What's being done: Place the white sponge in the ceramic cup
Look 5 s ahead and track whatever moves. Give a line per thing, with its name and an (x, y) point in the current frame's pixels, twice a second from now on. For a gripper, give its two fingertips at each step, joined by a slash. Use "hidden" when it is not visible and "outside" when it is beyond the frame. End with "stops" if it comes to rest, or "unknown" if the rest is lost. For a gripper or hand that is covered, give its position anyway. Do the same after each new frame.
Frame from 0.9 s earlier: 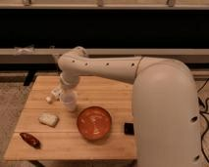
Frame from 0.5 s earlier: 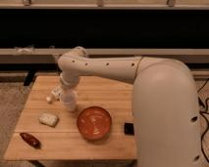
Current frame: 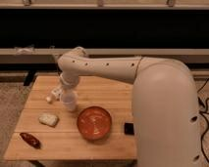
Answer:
robot's right gripper: (66, 93)/(68, 92) (66, 93)/(68, 92) (66, 93)/(68, 92) (59, 94)/(60, 92) (45, 96)/(47, 95) (39, 105)/(42, 102) (34, 119)/(45, 106) (32, 124)/(46, 107) (32, 126)/(46, 108) (33, 127)/(47, 109) (36, 126)/(50, 109)

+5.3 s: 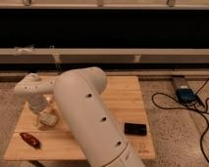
white sponge: (49, 120) (49, 120) (49, 120) (49, 119) (48, 117) (45, 111) (45, 102) (51, 94) (57, 91) (61, 92) (65, 93)
robot's right gripper: (37, 126)/(51, 109) (38, 126)/(51, 109) (38, 126)/(51, 109) (41, 123)/(49, 113) (43, 116)/(44, 115) (39, 110)/(40, 109) (37, 101)/(38, 100) (45, 90)/(46, 89) (50, 86)/(51, 86) (56, 87)/(58, 86) (55, 90)/(67, 84)

